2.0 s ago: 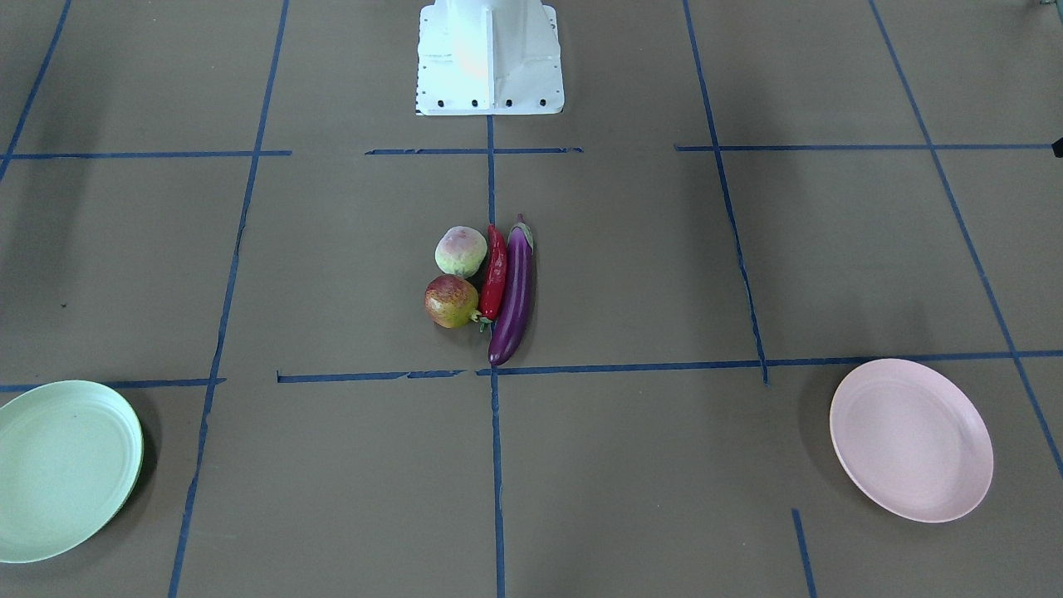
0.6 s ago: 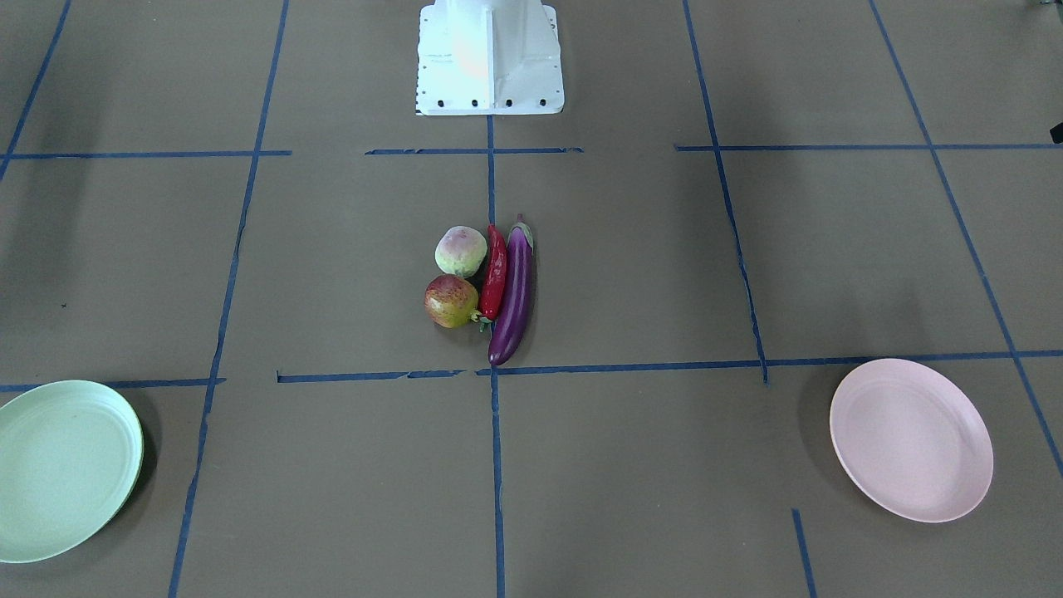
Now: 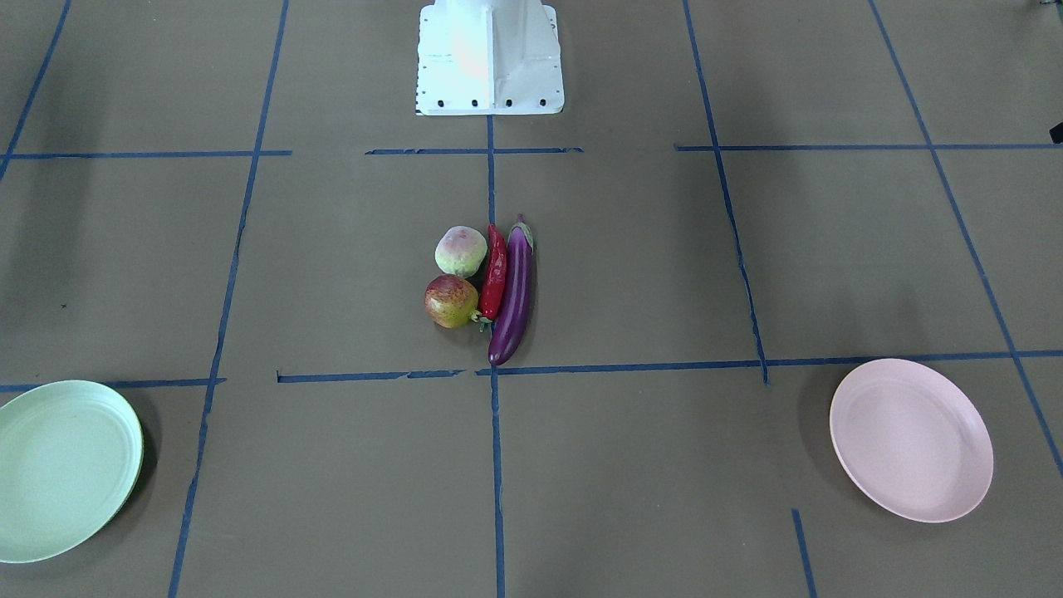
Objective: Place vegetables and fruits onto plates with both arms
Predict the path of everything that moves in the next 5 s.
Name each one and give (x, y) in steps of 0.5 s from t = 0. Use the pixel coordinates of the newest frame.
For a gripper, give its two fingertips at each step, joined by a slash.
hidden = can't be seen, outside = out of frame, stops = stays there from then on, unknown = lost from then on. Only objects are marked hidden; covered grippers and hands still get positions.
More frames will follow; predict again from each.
red-yellow pomegranate: (450, 301) (450, 301) (450, 301) (450, 301) (450, 301) (450, 301) (420, 310) (390, 320) (336, 341) (161, 416) (60, 448)
robot's left gripper: outside/(1048, 135) outside/(1048, 135) outside/(1048, 137) outside/(1047, 138) outside/(1047, 138) outside/(1047, 139) outside/(1047, 139) outside/(1040, 141) (1029, 185)/(974, 169) (841, 233)/(783, 213) (674, 261)/(617, 239)
robot's right gripper: outside outside (188, 210)/(123, 218) (384, 245)/(320, 247) (450, 280)/(393, 282) (476, 294)/(421, 293) (479, 306)/(424, 302) (474, 305)/(426, 301) (375, 341)/(320, 335) (198, 426)/(136, 421) (72, 450)/(7, 445)

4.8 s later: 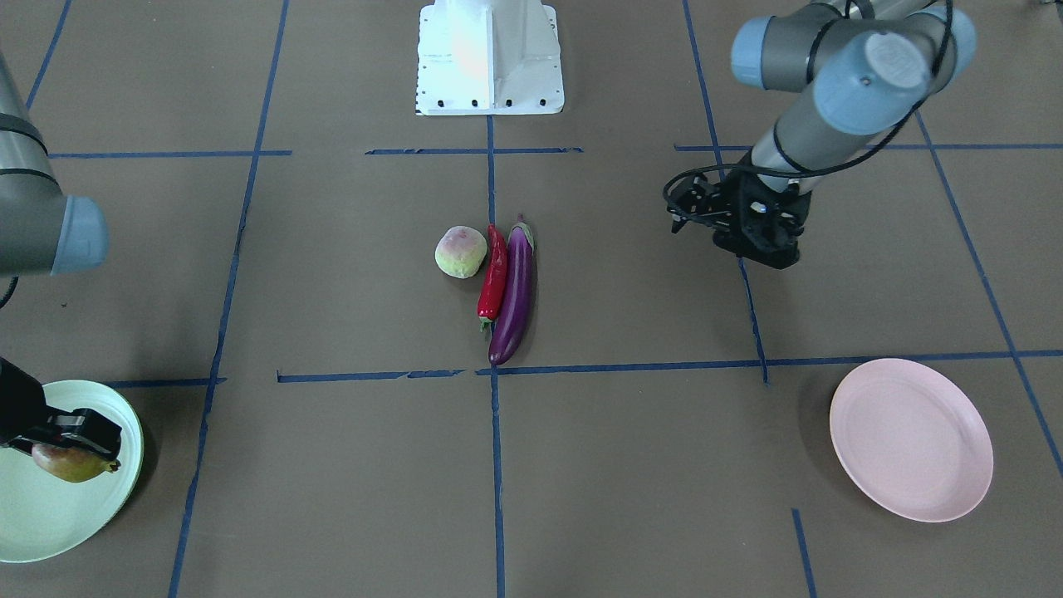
red-yellow pomegranate: (70, 455) (49, 441) (29, 427) (20, 417) (20, 419) (9, 433) (3, 445) (1, 453) stops
purple eggplant: (515, 292) (515, 292) (515, 292) (515, 292) (534, 301) (587, 326) (698, 369) (894, 439) (950, 459) stops
robot's left gripper: (741, 252)/(682, 231) (630, 261)/(576, 241) (573, 257)/(523, 239) (546, 255)/(504, 240) (538, 251)/(501, 237) (538, 260)/(517, 255) (682, 307)/(662, 308) (869, 370)/(851, 374) (924, 382)/(904, 386) (950, 377)/(889, 387) (950, 375)/(889, 384)
robot's right gripper: (114, 451)/(48, 445) (46, 443)/outside (13, 435)/outside (3, 436)/outside (4, 433)/outside (60, 400)/outside (271, 301)/(215, 293) (402, 242)/(348, 236) (450, 223)/(398, 216) (483, 228)/(432, 218) (494, 247)/(445, 229)

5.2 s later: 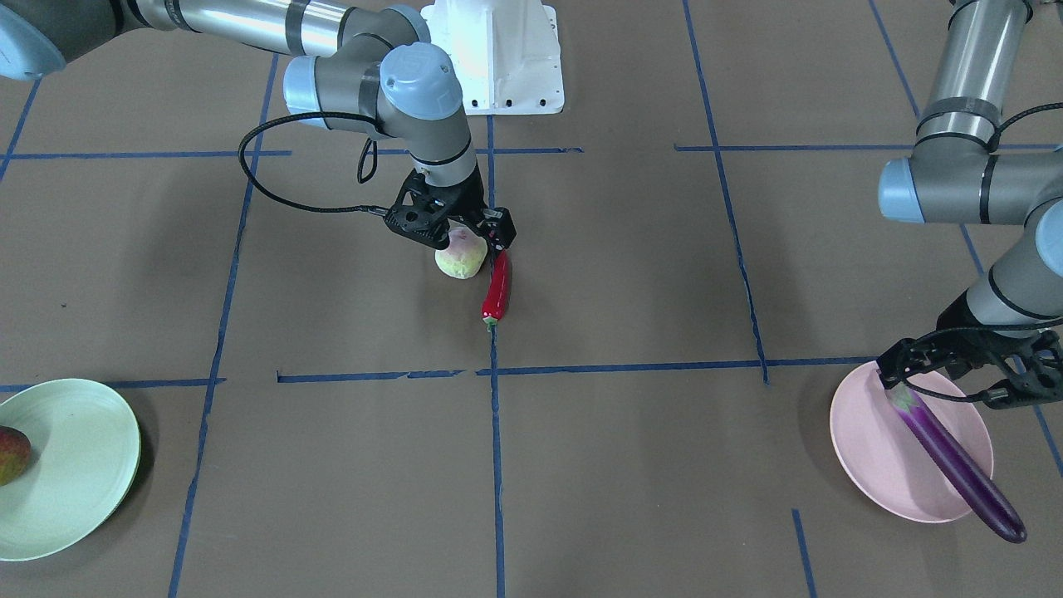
pale green-pink peach: (460, 251) (400, 284) (339, 317) (279, 350) (120, 423) (60, 463) (32, 490) stops
red chili pepper: (497, 276) (497, 276) (497, 276) (497, 276) (497, 276) (493, 277) (505, 284) (649, 337) (791, 391) (858, 417) (874, 427)
robot's left gripper: (947, 372)/(887, 382) (870, 348)/(816, 359) (668, 300)/(612, 299) (568, 287)/(511, 277) (521, 297)/(463, 287) (510, 303)/(458, 295) (500, 309)/(477, 305) (577, 357)/(559, 357) (792, 413)/(774, 417) (920, 441)/(901, 446) (946, 435)/(895, 449)
robot's right gripper: (499, 254)/(450, 235) (484, 265)/(442, 245) (426, 292)/(388, 272) (281, 370)/(236, 352) (122, 441)/(68, 425) (53, 468)/outside (61, 465)/outside (78, 433)/(5, 422) (114, 352)/(48, 345) (206, 298)/(148, 287) (236, 287)/(178, 276)

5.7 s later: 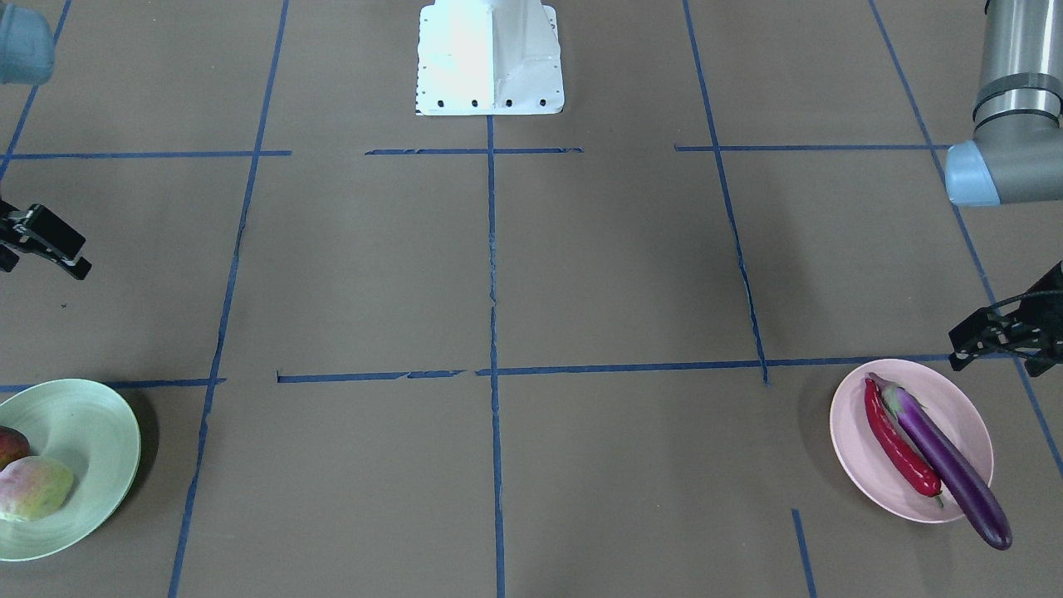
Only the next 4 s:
robot's left gripper: (1024, 371)/(955, 368) outside/(1010, 309) outside outside outside outside stops
robot's right gripper: (88, 272)/(23, 264) outside outside outside outside outside stops

